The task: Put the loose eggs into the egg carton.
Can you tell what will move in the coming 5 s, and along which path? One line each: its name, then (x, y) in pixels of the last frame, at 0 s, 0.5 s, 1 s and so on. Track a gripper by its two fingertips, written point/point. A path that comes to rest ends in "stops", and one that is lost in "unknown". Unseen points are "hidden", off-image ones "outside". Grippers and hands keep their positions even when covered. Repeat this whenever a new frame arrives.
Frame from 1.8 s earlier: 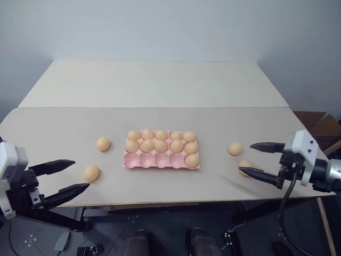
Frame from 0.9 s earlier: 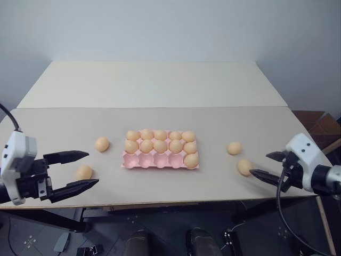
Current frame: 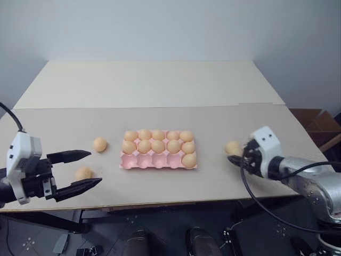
light brown egg: (237, 153) (198, 156) (175, 159) (175, 159) (174, 159) (173, 160) (173, 160) (174, 159) stops
light brown egg: (233, 148) (233, 148) hidden hidden (232, 147) (229, 139) (188, 146) (158, 159) (159, 159) stops
left gripper: (92, 153)/(102, 179) (94, 153)/(105, 178) (92, 155)/(104, 179) (83, 154)/(95, 177) (74, 154)/(87, 175) (77, 154)/(91, 176) (77, 155)/(91, 178) (76, 157)/(91, 179) (70, 163)/(88, 178) (64, 170)/(86, 177) (74, 171)/(97, 174)
right gripper: (244, 147)/(227, 157) (205, 149)/(191, 158) (195, 137)/(180, 152) (219, 137)/(204, 151) (242, 137)/(228, 151) (233, 132)/(218, 142) (193, 140)/(178, 150) (167, 150)/(153, 161) (192, 148)/(181, 164) (216, 145)/(209, 167) (228, 143)/(223, 168)

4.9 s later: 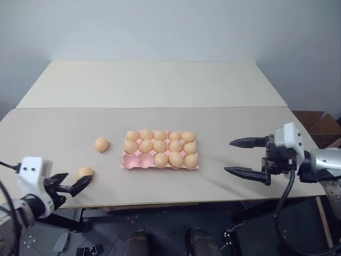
light brown egg: (85, 175) (104, 166) (123, 157) (144, 158) stops
light brown egg: (102, 145) (103, 144) (103, 143) (101, 145) (100, 145) (103, 144) (102, 144) (103, 145) (109, 149) (123, 156) (129, 161)
left gripper: (69, 173)/(93, 175) (95, 163)/(112, 168) (120, 153)/(132, 161) (139, 148)/(152, 161) (91, 149)/(108, 168) (66, 165)/(83, 183) (77, 146)/(97, 151) (93, 141)/(109, 143) (108, 142)/(120, 146) (125, 145)/(133, 155) (117, 137)/(130, 154)
right gripper: (229, 143)/(224, 168) (224, 141)/(218, 166) (218, 139)/(212, 164) (214, 138)/(206, 165) (216, 139)/(209, 164) (218, 143)/(212, 167) (215, 135)/(207, 159) (213, 133)/(204, 156) (211, 132)/(202, 155) (210, 131)/(200, 154) (210, 133)/(199, 156)

